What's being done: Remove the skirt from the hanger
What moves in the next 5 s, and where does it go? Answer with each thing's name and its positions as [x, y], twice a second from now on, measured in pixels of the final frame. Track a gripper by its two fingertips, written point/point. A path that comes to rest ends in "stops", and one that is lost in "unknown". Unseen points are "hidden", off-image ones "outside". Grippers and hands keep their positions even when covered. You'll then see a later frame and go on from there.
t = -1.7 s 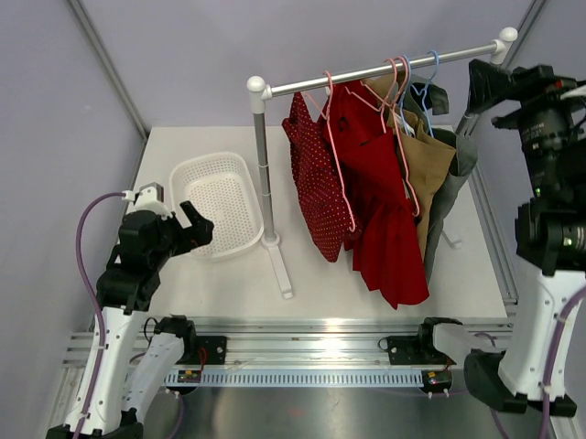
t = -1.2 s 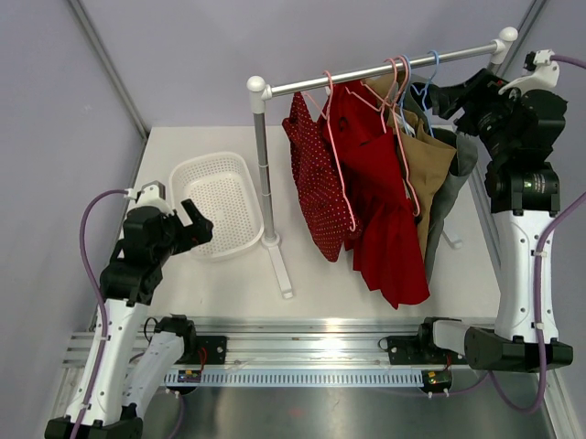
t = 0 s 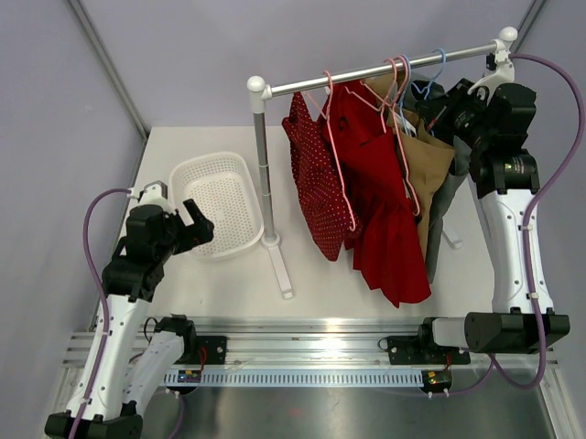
gray pleated skirt: [441, 178] [447, 177] [450, 196] [450, 210] [453, 213] [438, 240] [417, 255] [396, 280] [360, 330] [286, 288] [226, 236]
tan skirt: [414, 163] [414, 164] [417, 169] [416, 169] [412, 172] [406, 178] [400, 181] [401, 173] [407, 161] [410, 160] [413, 162]
plain red skirt: [375, 194] [374, 194] [369, 194] [365, 194] [360, 194] [357, 192] [353, 189] [351, 187] [364, 186] [379, 189] [385, 192]
blue wire hanger: [429, 113] [454, 110] [471, 135] [474, 143] [478, 145] [477, 167] [474, 197] [462, 171] [447, 109] [449, 111] [453, 114]
pink wire hanger: [397, 134] [396, 134] [394, 135] [393, 135] [391, 135] [387, 134] [384, 133] [383, 132] [390, 128] [396, 127] [398, 129]
robot's left gripper: [180, 234]/[211, 224] [202, 198]/[237, 195] [394, 221]/[429, 250] [424, 262]/[453, 294] [450, 280]/[452, 283] [432, 352]/[432, 352] [424, 308]/[424, 308] [376, 329]/[376, 329] [326, 349]/[326, 349] [291, 284]/[291, 284] [194, 176]/[195, 176]
robot's right gripper: [419, 105]/[419, 105] [449, 94]/[449, 94] [460, 131]/[460, 131] [462, 140]/[462, 140] [471, 138]/[471, 138] [466, 146]/[466, 146] [462, 168]/[462, 168] [476, 126]/[476, 126] [453, 77]/[453, 77] [438, 85]/[438, 85] [422, 110]/[454, 124]

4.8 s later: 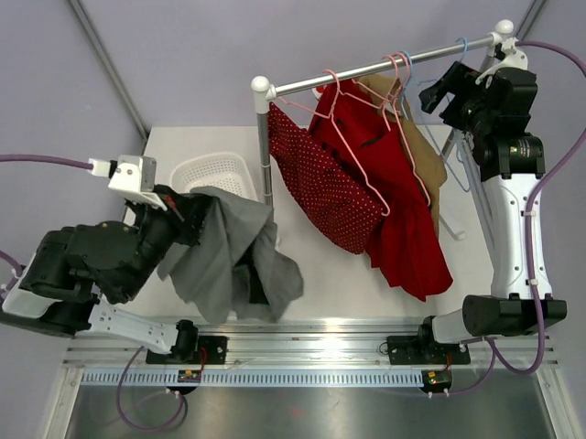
gray pleated skirt: [232, 254] [216, 210] [208, 203] [211, 218] stops
tan skirt: [412, 160] [412, 166] [408, 170] [409, 172] [409, 172] [409, 172] [409, 172] [409, 172] [405, 169] [418, 180] [431, 199]
plain red skirt: [386, 190] [380, 193] [370, 192] [371, 193] [371, 193] [371, 193] [371, 193] [371, 193] [371, 188] [365, 194] [372, 194]
blue wire hanger: [451, 115] [454, 112] [448, 113] [446, 112] [444, 112] [446, 112] [448, 113] [448, 113] [444, 110] [455, 114] [465, 113]
blue wire hanger: [405, 119] [404, 119] [403, 119] [403, 119] [403, 119] [403, 119] [403, 119] [403, 119] [406, 115] [430, 118] [453, 129]
robot's left gripper: [211, 195]/[211, 195] [202, 139]/[202, 139] [168, 125]/[169, 124] [176, 161]/[210, 153] [179, 214]/[214, 206] [181, 238]/[215, 231] [184, 239]/[217, 232] [185, 239]/[218, 232] [185, 239]/[219, 232] [228, 193]/[266, 198] [394, 231]/[427, 265]
robot's right gripper: [423, 95]/[451, 107] [456, 123]/[494, 140] [476, 134]/[515, 153] [429, 124]/[464, 127] [408, 104]/[426, 108] [392, 102]/[407, 105] [403, 101]/[419, 103] [399, 103]/[412, 106] [394, 101]/[395, 101] [423, 104]/[423, 104] [444, 118]/[444, 118]

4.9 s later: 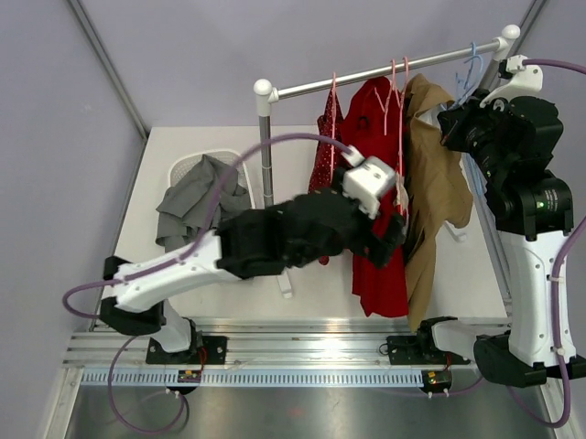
tan skirt: [434, 192] [423, 218] [428, 223] [409, 251] [396, 256] [378, 325] [359, 318] [355, 315] [353, 315] [345, 324] [282, 267]
white skirt with red flowers: [396, 165] [385, 163] [391, 163] [387, 163] [387, 156] [391, 166] stops
plain red skirt: [375, 196] [362, 190] [365, 190] [359, 190] [357, 187] [354, 190] [353, 184] [351, 181] [355, 185] [360, 185] [362, 187]
blue wire hanger: [471, 117] [449, 101] [450, 105] [449, 110] stops
blue wire hanger: [452, 126] [456, 137] [458, 144] [462, 178] [467, 187] [436, 117] [439, 110] [471, 119] [456, 107] [435, 109] [437, 112]
pink wire hanger: [401, 135] [390, 133] [396, 133] [391, 133] [388, 131] [389, 132] stops
pink wire hanger: [385, 135] [375, 133] stops
robot's left gripper: [366, 205]/[402, 234] [417, 249]/[447, 284] [429, 286]/[429, 287] [394, 355]/[394, 356] [393, 239]/[394, 239] [357, 369]/[357, 370] [325, 341]/[326, 341] [318, 331]/[319, 332] [315, 332]/[315, 332] [302, 324]/[303, 324] [256, 235]/[256, 235]
robot's right gripper: [443, 115]/[443, 115] [446, 128]/[446, 128] [453, 130]/[453, 130] [448, 145]/[448, 145] [475, 142]/[475, 142] [441, 90]/[441, 90] [442, 82]/[442, 82] [507, 96]/[507, 96] [453, 85]/[453, 85] [436, 88]/[436, 88] [422, 105]/[463, 112]

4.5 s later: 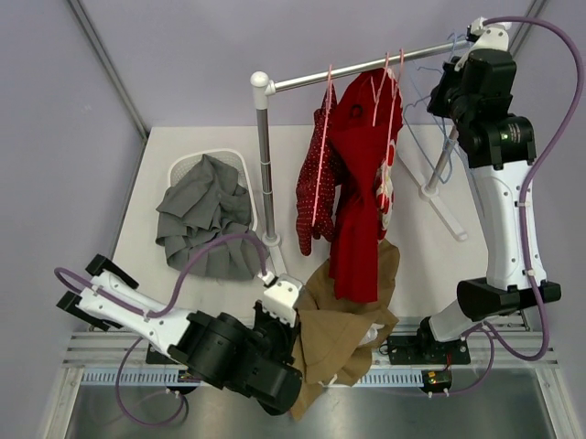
tan skirt: [344, 325] [278, 263] [216, 205] stops
white skirt with red flowers: [385, 163] [388, 163] [390, 163] [388, 163] [389, 163] [389, 163] [392, 162] [400, 161] [418, 162] [425, 176] [424, 191]
plain red skirt: [361, 185] [362, 188] [363, 190] [360, 188] [360, 190] [360, 190] [364, 190] [370, 190] [375, 190] [369, 190] [363, 190]
blue wire hanger: [444, 106] [445, 110] [447, 113] [451, 113] [445, 113] [446, 113] [451, 113] [450, 114] [459, 115] [454, 113] [449, 112]
blue wire hanger: [434, 110] [437, 113] [439, 115] [435, 115] [429, 115] [426, 115] [432, 115] [436, 116] [448, 117] [445, 115] [439, 115]
pink wire hanger: [392, 130] [394, 131] [395, 132] [394, 132] [394, 132] [395, 132] [399, 131] [412, 129] [441, 135] [458, 160] [451, 170]
robot's left gripper: [300, 321]/[300, 321] [250, 227]/[250, 227] [162, 107]/[162, 107] [149, 125]/[187, 120] [168, 196]/[204, 187] [176, 238]/[210, 230] [178, 238]/[212, 229] [186, 208]/[222, 205] [333, 197]/[364, 226] [401, 219]/[427, 256] [430, 244]/[432, 247]
robot's right gripper: [436, 93]/[436, 93] [423, 106]/[463, 113] [435, 126]/[476, 135] [424, 131]/[464, 131] [391, 114]/[417, 114] [394, 107]/[406, 108] [395, 108]/[395, 108] [413, 102]/[413, 102] [447, 110]/[447, 110] [456, 138]/[456, 138] [453, 145]/[453, 145]

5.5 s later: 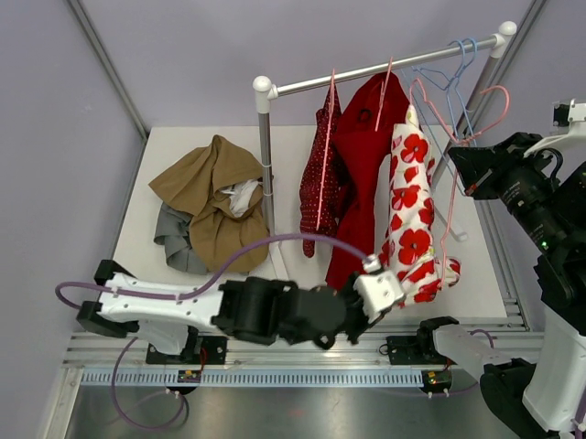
white skirt with red flowers: [415, 218] [393, 272] [355, 321] [317, 306] [213, 235] [214, 177] [214, 183] stops
plain red skirt: [362, 187] [360, 182] [362, 179] [362, 168] [344, 179] [360, 189] [368, 186] [376, 189] [376, 190] [381, 197] [390, 205]
blue wire hanger: [449, 112] [452, 111] [460, 110] [459, 110] [454, 113] [461, 110] [464, 111] [474, 109] [487, 104] [479, 102] [473, 102]
blue wire hanger: [439, 115] [441, 115] [445, 113] [445, 114] [445, 117] [452, 114] [455, 112] [461, 110] [466, 108] [463, 107] [461, 106]
pink wire hanger: [451, 178] [444, 164] [443, 140] [433, 115] [423, 124] [434, 123] [431, 123] [426, 123] stops
pink wire hanger: [376, 132] [375, 131] [374, 131] [373, 131] [368, 130] [376, 133] [379, 132] [379, 131] [383, 126] [391, 126] [403, 130]
robot's left gripper: [390, 305]/[390, 305] [367, 386]/[367, 387] [341, 372]/[341, 372] [298, 268]/[298, 269] [202, 155]/[202, 155] [183, 93]/[184, 93] [182, 162]/[216, 156] [171, 229]/[205, 221] [175, 237]/[208, 231] [172, 223]/[207, 217] [282, 164]/[318, 183]
robot's right gripper: [454, 147]/[454, 147] [446, 135]/[446, 135] [452, 113]/[452, 113] [441, 87]/[441, 87] [424, 104]/[424, 104] [412, 124]/[451, 130] [429, 100]/[471, 102] [367, 115]/[393, 118] [370, 109]/[370, 109] [375, 111]/[375, 111] [395, 112]/[395, 112]

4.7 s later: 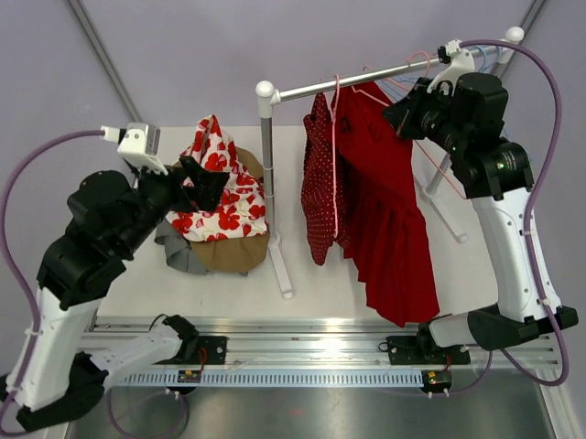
plain red skirt: [386, 203] [392, 206] [395, 203] [396, 221] [398, 243] [403, 244] [401, 201] [399, 152] [408, 187] [390, 200] [400, 196]
blue wire hanger: [472, 102] [474, 102] [474, 102] [473, 102] [472, 102] [471, 102] [471, 102] hidden [462, 87] [446, 72] [448, 73]
blue wire hanger: [460, 106] [462, 106] [462, 106] [459, 106] [458, 106] [457, 106] [456, 106] hidden [454, 88] [437, 74] [439, 77]
pink wire hanger: [423, 123] [429, 117] [429, 115] [426, 114] [428, 114] [430, 115] [436, 102] [447, 86] [447, 89] [430, 74] [427, 75]
pink wire hanger: [396, 128] [409, 132] [416, 133] [419, 147] [424, 165] [431, 158] [431, 120] [431, 90] [445, 134] [437, 147] [439, 145]
metal clothes rack: [388, 161] [387, 159] [386, 158] [386, 158] [386, 158] [386, 158] [386, 152] [385, 144] stops
robot's left gripper: [191, 170]/[228, 173] [356, 206]/[388, 232] [408, 243]/[429, 266] [418, 287]/[418, 288] [428, 354]/[429, 355] [430, 355]/[430, 355] [407, 370]/[407, 370] [352, 381]/[373, 416] [339, 254]/[378, 295] [393, 180]/[435, 203] [394, 200]/[432, 214]
robot's right gripper: [385, 112]/[385, 112] [400, 114]/[400, 114] [404, 118]/[404, 118] [409, 125]/[409, 125] [410, 158]/[410, 158] [427, 160]/[427, 160] [424, 120]/[424, 120] [429, 82]/[429, 82] [437, 119]/[437, 119] [426, 134]/[426, 134] [428, 131]/[428, 131]

